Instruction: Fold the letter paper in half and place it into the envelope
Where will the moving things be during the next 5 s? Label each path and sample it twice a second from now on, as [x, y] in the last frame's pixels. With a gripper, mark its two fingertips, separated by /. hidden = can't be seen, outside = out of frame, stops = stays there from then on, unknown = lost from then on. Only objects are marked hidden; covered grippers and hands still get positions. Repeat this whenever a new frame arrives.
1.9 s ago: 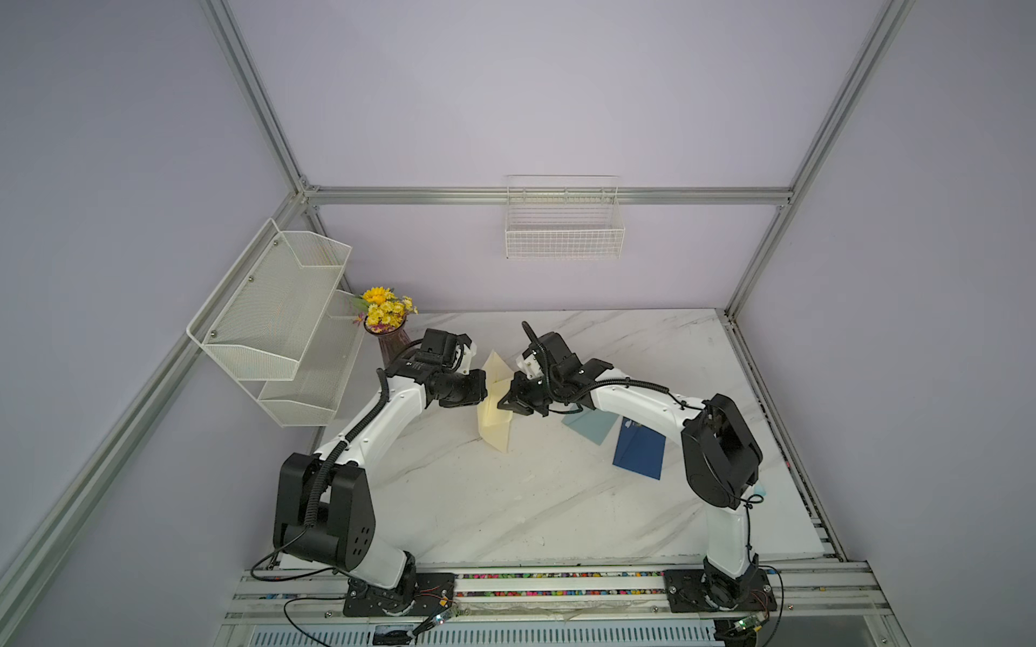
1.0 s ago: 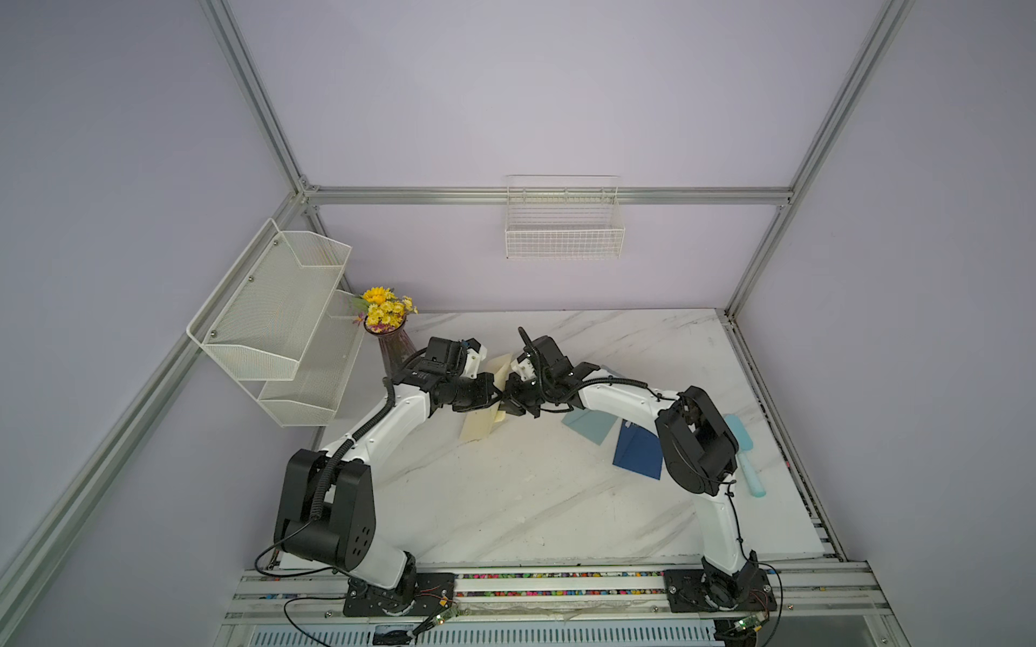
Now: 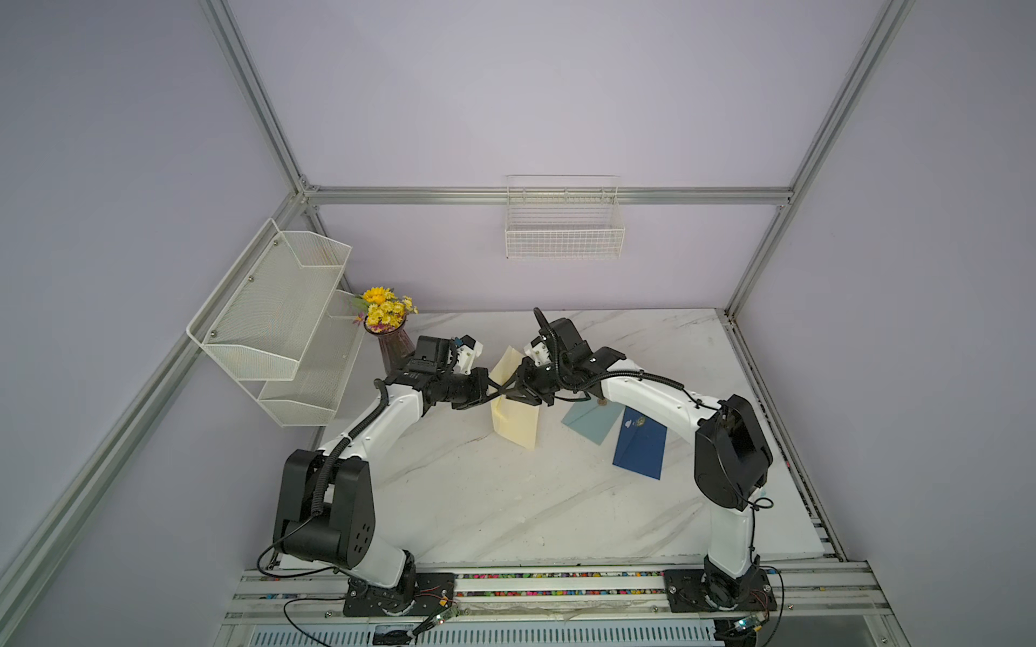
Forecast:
robot's right gripper: [500, 391]/[506, 396] [501, 391]/[518, 400] [506, 395]/[527, 403] [508, 400]/[530, 408] [504, 394]/[534, 405] [495, 393]/[525, 404] [497, 400]/[528, 409] [504, 407]/[537, 414] [514, 399]/[546, 408] [513, 402]/[545, 411] [508, 394]/[540, 404]

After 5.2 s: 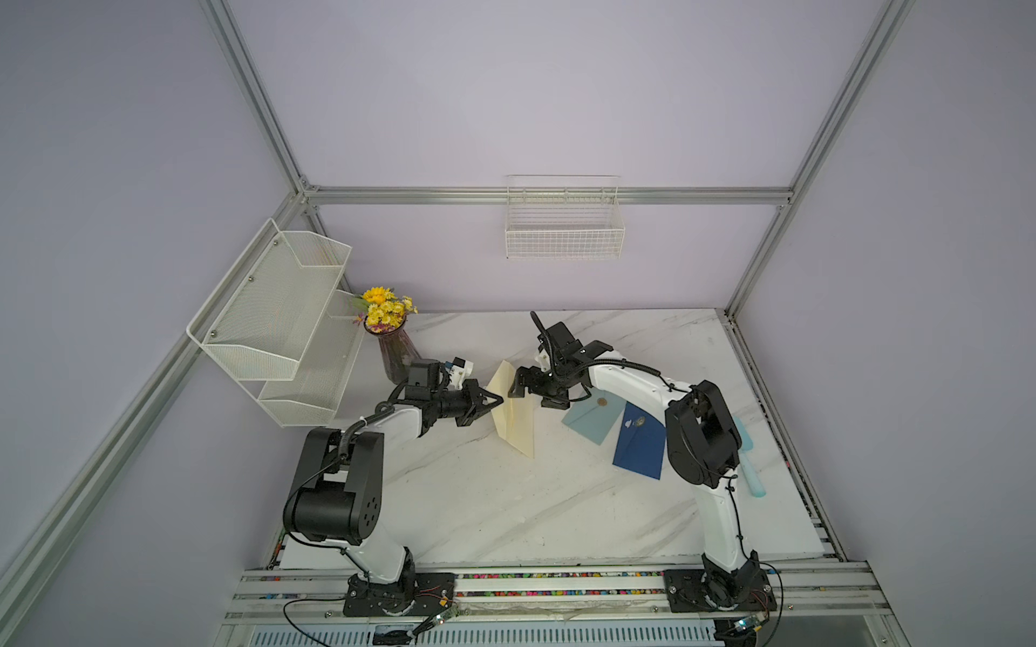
robot's left gripper: [502, 401]/[502, 400] [502, 401]/[502, 401] [499, 408]/[499, 407] [483, 428]/[501, 409] [455, 430]/[465, 424] [472, 438]/[472, 437] [503, 418]/[504, 418] [524, 428]/[525, 428] [525, 429]/[526, 428] [524, 431]/[525, 431] [513, 417]/[513, 417]
robot's right gripper: [508, 395]/[540, 405] [509, 399]/[541, 407] [518, 387]/[550, 396] [527, 399]/[554, 406] [533, 414]/[533, 414] [531, 413]/[532, 413] stops

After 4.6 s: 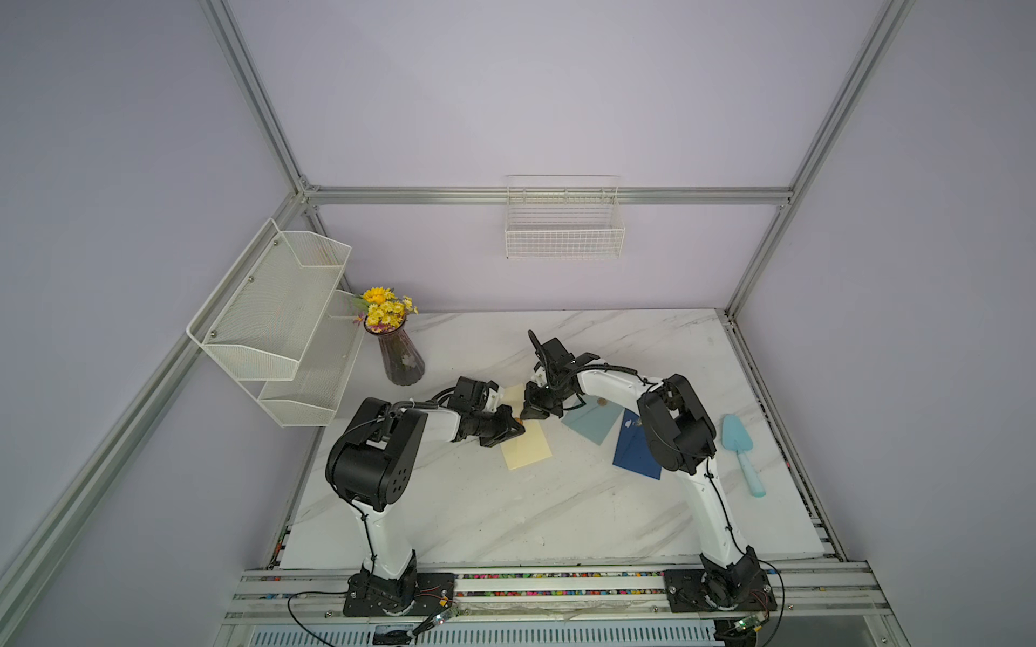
robot's left gripper: [523, 432]/[524, 432] [507, 413]/[508, 412] [501, 426]/[501, 426] [511, 429]/[512, 429] [515, 428]/[516, 428] [515, 428]/[515, 428] [511, 429]/[512, 429] [520, 423]/[520, 423] [524, 421]/[525, 420] [511, 421]/[512, 421] [530, 420]/[530, 420]

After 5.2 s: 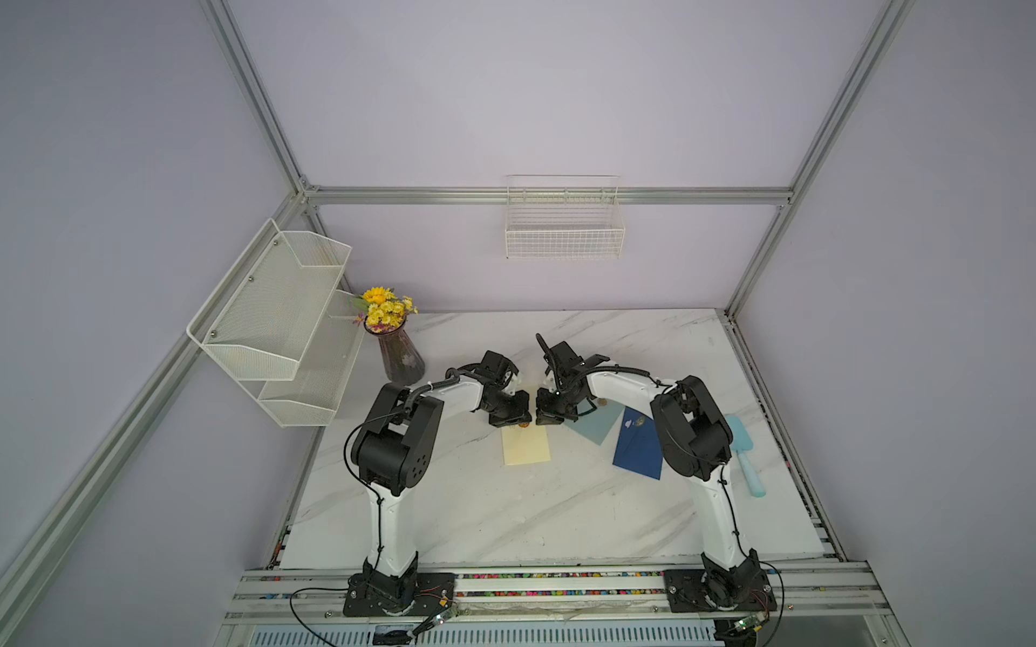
robot's left gripper: [530, 420]/[530, 420] [516, 425]/[517, 425] [532, 428]/[533, 428] [511, 422]/[512, 422] [497, 390]/[509, 387] [413, 427]/[458, 423] [387, 428]/[430, 422] [382, 409]/[422, 401] [390, 405]/[430, 400] [397, 399]/[436, 397] [414, 373]/[452, 377]
robot's right gripper: [539, 422]/[539, 423] [539, 422]/[539, 423] [539, 422]/[540, 422] [539, 422]/[540, 423] [546, 405]/[549, 406] [587, 403]/[626, 406] [645, 398]/[683, 403] [655, 399]/[692, 402] [662, 389]/[700, 394] [659, 389]/[696, 395] [665, 347]/[704, 355]

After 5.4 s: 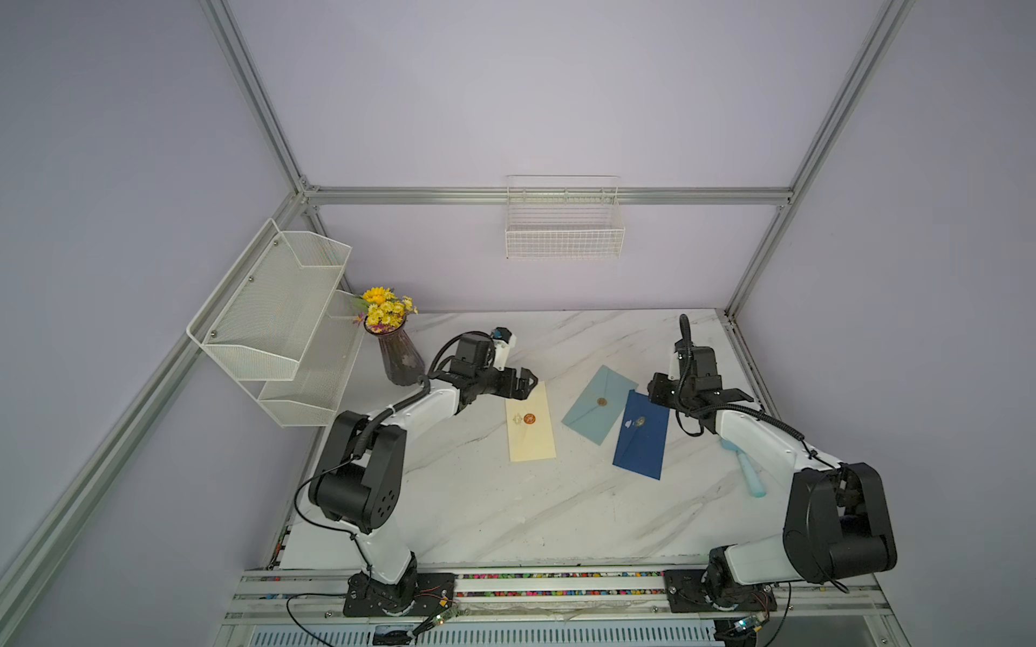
dark blue envelope: [643, 433] [643, 433] [643, 433] [643, 433] [644, 432] [646, 433] [654, 448] [655, 451] [656, 451] [654, 448] [652, 443]
robot's left gripper: [506, 374]/[537, 381] [603, 403]/[630, 412] [613, 414]/[640, 419] [615, 433]/[643, 440] [628, 437]/[628, 437] [632, 441]/[632, 441] stops
robot's right gripper: [649, 386]/[656, 388] [640, 423]/[641, 423] [639, 426]/[640, 426] [648, 422]/[648, 422] [648, 422]/[648, 423] [649, 425]/[650, 425] [661, 441]/[662, 442] [667, 443]/[667, 443] [658, 454]/[658, 454] [652, 445]/[653, 446] [662, 444]/[662, 444]

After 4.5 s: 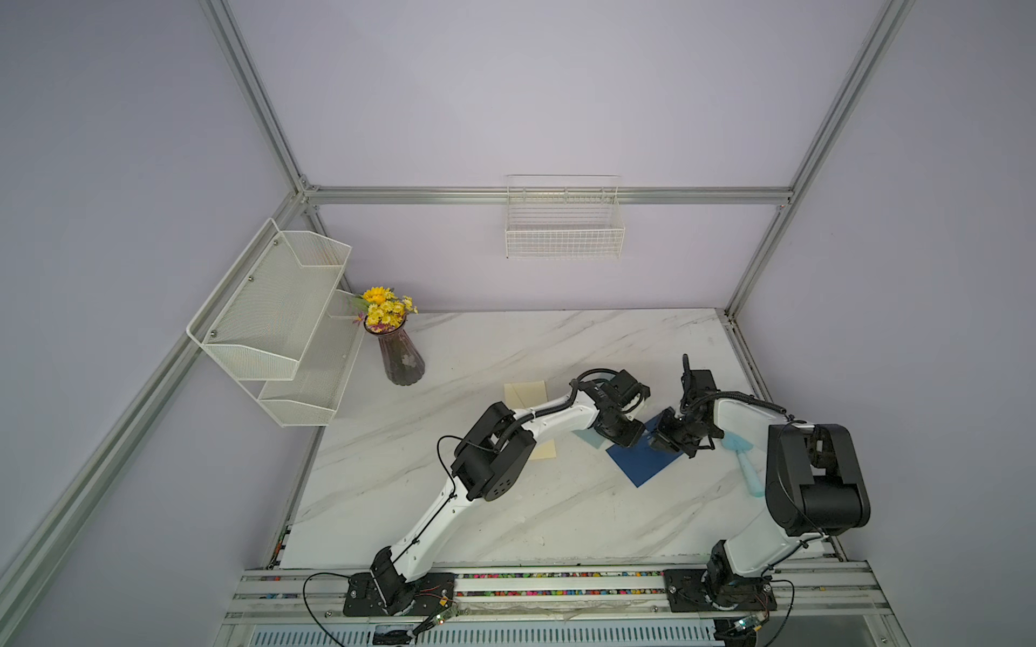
dark blue envelope: [654, 448] [652, 443] [651, 440] [649, 437] [647, 433] [647, 433] [647, 433] [647, 427] stops
robot's left gripper: [634, 444]/[635, 444] [635, 444]/[635, 444] [635, 444]/[635, 444] [635, 445]/[636, 445] [635, 445]/[636, 445] [635, 444]/[635, 444] [635, 443]/[636, 444] [635, 444]/[636, 444] [634, 440]/[635, 440] [584, 395]/[619, 413] [425, 398]/[468, 401]
robot's right gripper: [652, 445]/[653, 446] [662, 444]/[662, 444] [651, 438]/[652, 439] [651, 432]/[651, 432] [649, 427]/[650, 428] [648, 419]/[649, 420] [647, 432]/[648, 433] [645, 424]/[646, 425] [648, 416]/[649, 416] [648, 386]/[672, 399] [656, 396]/[692, 408]

